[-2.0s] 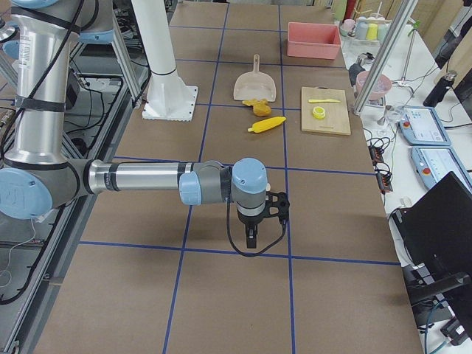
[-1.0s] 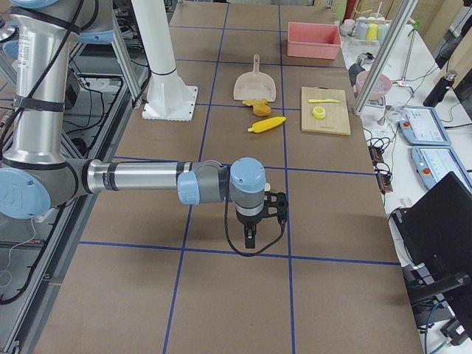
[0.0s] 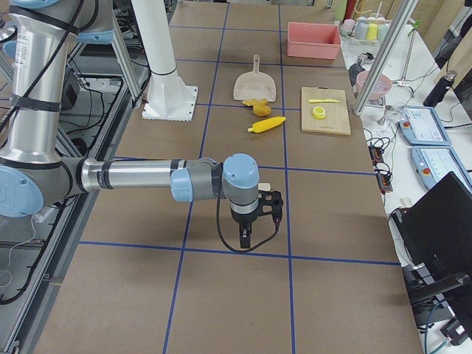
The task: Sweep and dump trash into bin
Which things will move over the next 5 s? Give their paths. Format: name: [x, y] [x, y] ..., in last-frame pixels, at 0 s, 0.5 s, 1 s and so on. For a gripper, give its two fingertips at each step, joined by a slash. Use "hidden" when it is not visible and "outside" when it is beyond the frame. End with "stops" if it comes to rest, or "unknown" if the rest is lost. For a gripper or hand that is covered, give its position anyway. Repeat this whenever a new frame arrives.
beige hand brush with black bristles: [238, 188] [238, 188] [238, 188] [238, 188] [238, 188] [238, 188] [240, 182] [242, 175] [246, 167] [253, 158] [261, 150]
robot's left gripper: outside/[267, 3] [273, 2]/[270, 7] [276, 12]/[269, 17] [277, 26]/[267, 30] [281, 33]/[269, 35] [283, 33]/[269, 35] [283, 33]/[269, 35] [273, 37]/[259, 40] [263, 48]/[249, 49] [266, 53]/[252, 54] [267, 54]/[252, 54]
robot's right gripper: [247, 218]/[247, 244] [249, 199]/[247, 223] [243, 177]/[245, 198] [234, 171]/[234, 191] [225, 174]/[224, 193] [222, 180]/[222, 198] [220, 186]/[220, 193] [220, 179]/[220, 184] [229, 161]/[229, 166] [233, 151]/[234, 156] [243, 155]/[245, 158]

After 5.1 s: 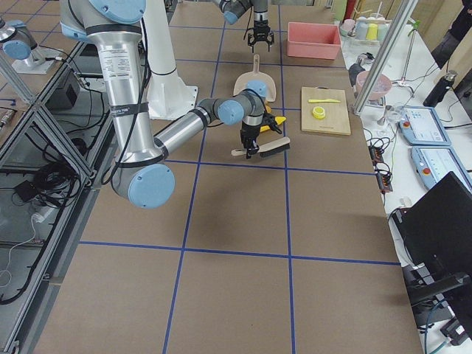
beige hand brush with black bristles: [263, 148] [260, 140] [257, 133] [254, 126] [250, 119] [248, 113] [247, 109] [246, 104] [246, 99] [246, 95] [247, 92]
yellow corn cob: [267, 125] [267, 124] [268, 123] [267, 120] [265, 115] [264, 111] [264, 108] [263, 104] [264, 102] stops
brownish-yellow potato: [262, 110] [262, 110] [262, 110] [262, 108] [261, 106] [261, 102] [262, 98] [262, 94] [261, 91] [261, 88] [261, 86]
knobbly yellow ginger root: hidden hidden [254, 103] [254, 102] [254, 101] [255, 98] [255, 95] [255, 91] [255, 88] [254, 85] [254, 83]
robot's right gripper: [246, 154]/[248, 158] [251, 145]/[253, 149] [243, 136]/[244, 139] [237, 129]/[238, 132] [233, 121]/[234, 125] [232, 114]/[232, 118] [231, 108]/[231, 112] [230, 103]/[230, 107] [229, 97]/[229, 101] [231, 94]/[231, 98] [232, 89]/[231, 94]

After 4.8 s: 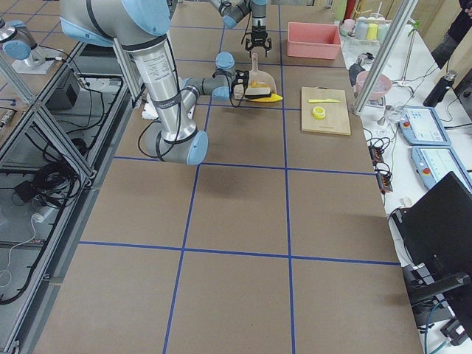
beige hand brush with black bristles: [246, 92] [247, 91] [251, 97] [256, 104] [260, 109] [264, 110] [262, 106] [257, 101] [253, 97] [249, 92] [248, 89]
yellow corn cob: [265, 98] [266, 101] [266, 101] [265, 100] [265, 100] [266, 100] [261, 96] [256, 93] [255, 91] stops
robot's right gripper: [232, 91]/[232, 95] [232, 88]/[232, 92] [239, 90]/[238, 94] [240, 103]/[241, 108] [244, 114]/[245, 117] [248, 115]/[249, 118] [247, 108]/[248, 111] [239, 101]/[240, 105] [234, 97]/[235, 101] [234, 92]/[234, 96] [233, 88]/[233, 91]

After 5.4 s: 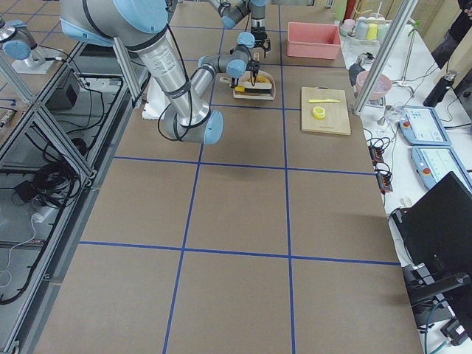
beige hand brush with black bristles: [248, 86] [247, 87] [247, 89] [246, 91] [245, 92] [243, 92] [241, 92] [240, 94] [239, 99] [239, 103] [239, 106]
robot's right gripper: [233, 84]/[232, 88] [232, 82]/[232, 86] [233, 85]/[232, 89] [232, 89]/[231, 92] [231, 91]/[230, 94] [227, 91]/[226, 95] [224, 91]/[223, 95] [224, 94]/[223, 98] [225, 97]/[224, 101] [224, 101]/[223, 104] [222, 105]/[221, 109]

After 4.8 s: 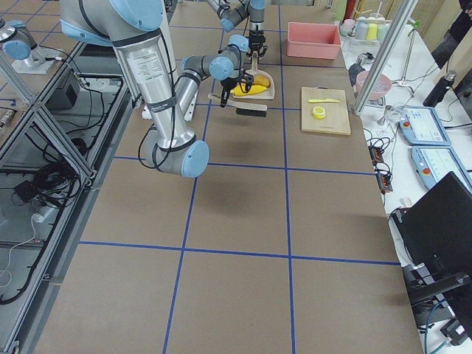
beige hand brush with black bristles: [239, 105] [239, 107] [238, 111] [237, 120] [236, 127] [236, 143] [237, 160] [237, 176] [234, 180] [232, 183] [228, 185]
beige dustpan: [254, 80] [256, 80] [257, 79] [259, 79] [261, 77] [272, 57] [283, 38] [294, 18] [295, 16] stops
yellow corn cob: [250, 90] [252, 90] [254, 90] [256, 90] [258, 88] [270, 67] [282, 47] [294, 26] [295, 24] [296, 24] [299, 23]
brownish-yellow potato: [261, 81] [262, 81] [263, 80] [264, 80] [267, 77] [275, 57] [283, 36] [292, 16] [292, 14] stops
knobbly yellow ginger root: [249, 82] [249, 82] [250, 82] [251, 82] [253, 80] [263, 61] [274, 42] [284, 22] [286, 20] [287, 19] [289, 19]
robot's left gripper: [256, 66]/[250, 66] [256, 66]/[251, 66] [256, 65]/[251, 65] [256, 65]/[251, 65] [257, 63]/[252, 64] [263, 57]/[258, 57] [273, 36]/[268, 37] [277, 9]/[273, 11] [276, 1]/[273, 2] [276, 3]/[273, 4] outside/[276, 1]
robot's right gripper: [223, 104]/[222, 107] [221, 107]/[221, 110] [221, 112]/[220, 115] [220, 119]/[219, 123] [218, 126]/[218, 130] [215, 140]/[215, 143] [217, 159]/[217, 163] [218, 178]/[218, 182] [219, 184]/[219, 188] [215, 182]/[215, 187] [209, 182]/[209, 187]

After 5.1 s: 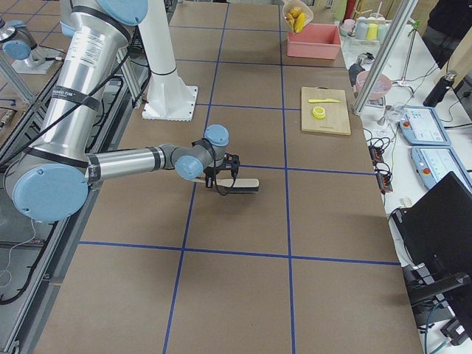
beige dustpan: [296, 13] [300, 11] [299, 14] [290, 27] [282, 40] [266, 57] [257, 70] [252, 80] [251, 82] stops
yellow corn cob: [299, 23] [317, 34] [329, 42] stops
brownish-yellow potato: [296, 12] [308, 31] [316, 44] stops
robot's left gripper: outside outside outside outside [281, 18]/[276, 19] [266, 46]/[261, 46] [259, 57]/[253, 57] [257, 63]/[252, 63] [255, 65]/[249, 65] stops
robot's right gripper: [209, 182]/[208, 187] [205, 181]/[205, 186] [205, 183]/[205, 188] [207, 176]/[205, 191] [217, 173]/[215, 192] [235, 184]/[233, 204] [255, 186]/[254, 207] [264, 194]/[263, 216] [264, 213]/[261, 234] [262, 208]/[259, 230] [259, 205]/[255, 230]

